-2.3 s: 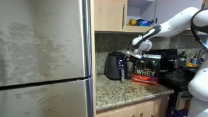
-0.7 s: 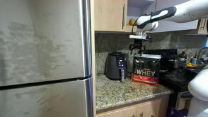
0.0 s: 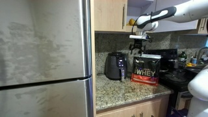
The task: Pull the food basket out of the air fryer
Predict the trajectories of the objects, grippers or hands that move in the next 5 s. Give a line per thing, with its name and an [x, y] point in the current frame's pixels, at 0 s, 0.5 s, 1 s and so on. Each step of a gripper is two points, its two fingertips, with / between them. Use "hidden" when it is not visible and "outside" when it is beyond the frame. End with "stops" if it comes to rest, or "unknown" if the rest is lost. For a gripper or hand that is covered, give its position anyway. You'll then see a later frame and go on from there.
gripper: [141, 56]/[132, 54] [138, 61]/[130, 59] [136, 65]/[129, 62] [135, 67]/[127, 64] [132, 69]/[125, 66] [130, 70]/[123, 66] stops

